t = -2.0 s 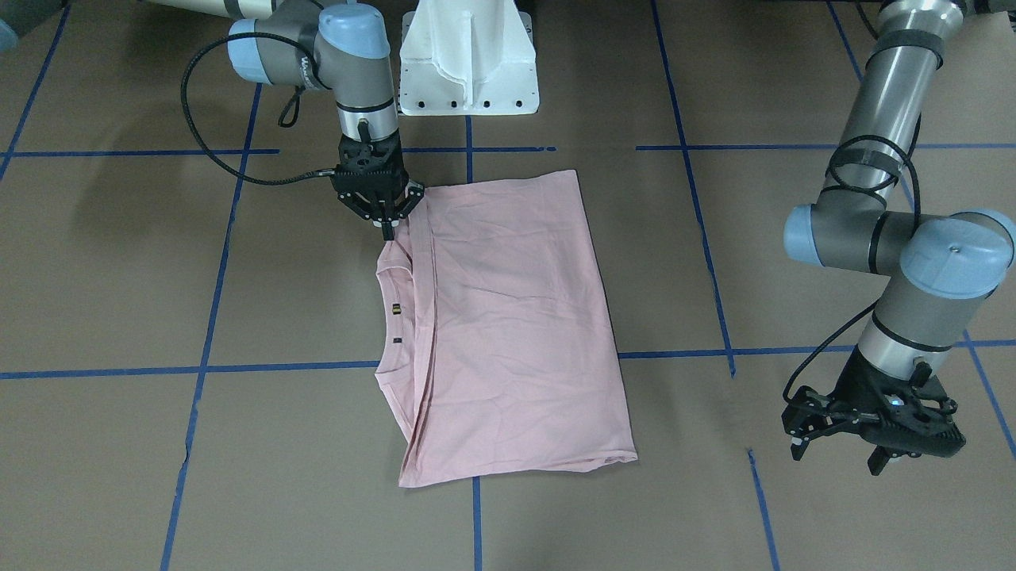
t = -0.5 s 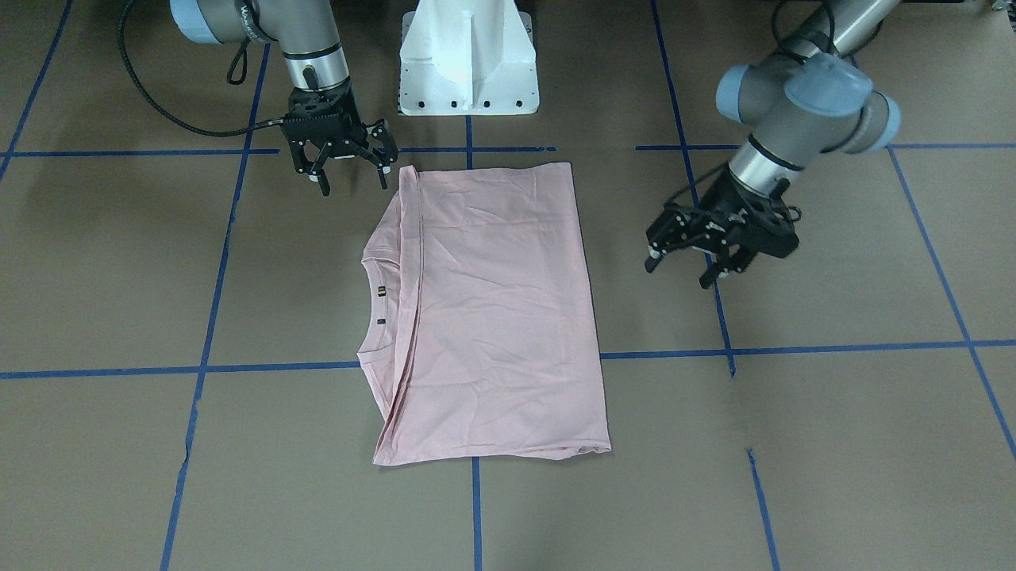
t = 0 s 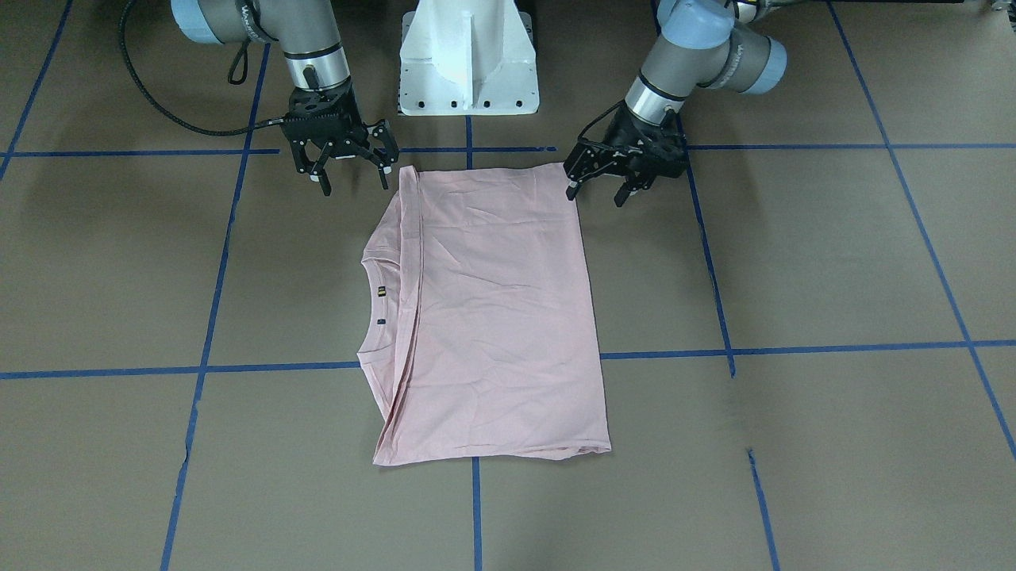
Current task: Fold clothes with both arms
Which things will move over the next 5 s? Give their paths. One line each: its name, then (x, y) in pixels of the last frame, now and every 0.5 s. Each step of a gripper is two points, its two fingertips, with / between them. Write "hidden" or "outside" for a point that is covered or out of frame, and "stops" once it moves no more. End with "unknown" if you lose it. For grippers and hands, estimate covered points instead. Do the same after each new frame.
robot's left gripper: (613, 209)/(568, 202) (584, 191)/(538, 189) (580, 183)/(536, 181) (572, 177)/(535, 176) (575, 178)/(539, 177) (565, 177)/(544, 177) (553, 175)/(552, 175) stops
robot's right gripper: (385, 189)/(332, 195) (386, 188)/(333, 194) (386, 188)/(333, 194) (386, 188)/(333, 194) (386, 188)/(333, 194) (386, 189)/(333, 194) (388, 188)/(335, 193) (421, 183)/(371, 184) (425, 197)/(390, 196) (426, 197)/(393, 195) (422, 196)/(403, 195)

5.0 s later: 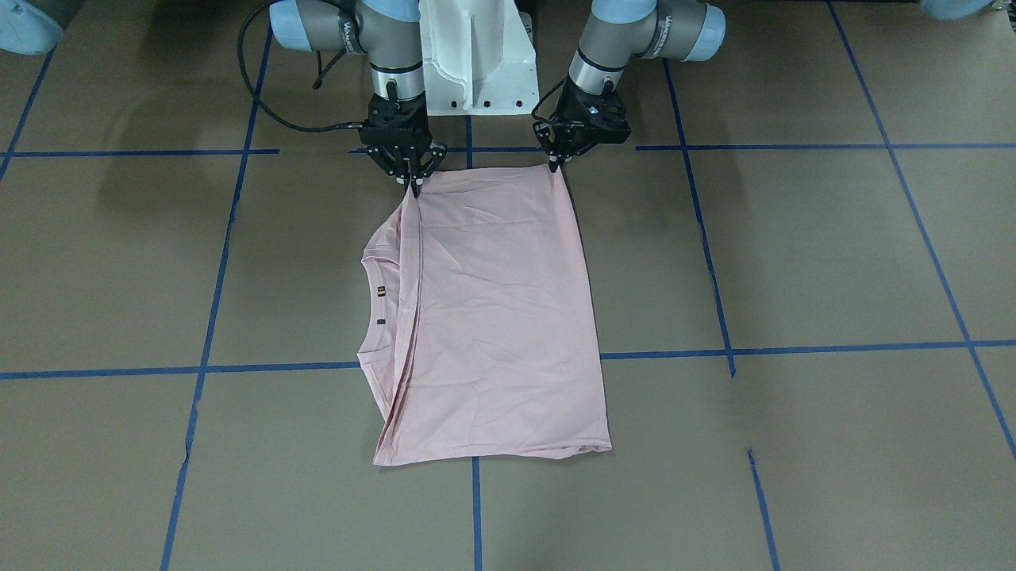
pink T-shirt: (487, 319) (479, 263) (471, 207) (466, 174) (469, 199) (472, 225) (471, 242) (467, 251) stops
robot's left gripper: (552, 174)/(551, 174) (549, 168)/(548, 168) (553, 78)/(552, 77) (555, 46)/(554, 46) (547, 143)/(546, 143) (557, 198)/(556, 198) (578, 251)/(576, 251) (639, 318)/(599, 311) (667, 318)/(606, 305) (803, 306)/(733, 284) outside/(974, 262)
robot's right gripper: (420, 196)/(406, 196) (418, 190)/(415, 190) (396, 109)/(392, 109) (381, 81)/(377, 81) (405, 169)/(401, 169) (413, 242)/(409, 241) (417, 280)/(414, 280) (438, 327)/(395, 326) (429, 331)/(364, 334) (298, 339)/(225, 351) (45, 336)/outside

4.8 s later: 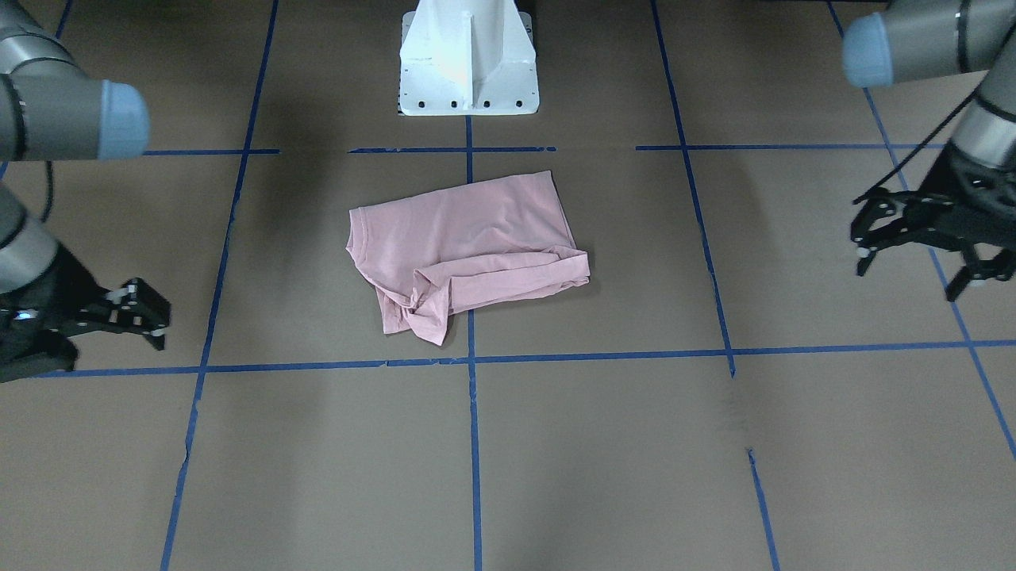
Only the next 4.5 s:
robot's left gripper: (940, 301)/(857, 277) outside outside outside outside stops
robot's right gripper: (164, 345)/(81, 365) outside outside outside outside outside outside outside stops

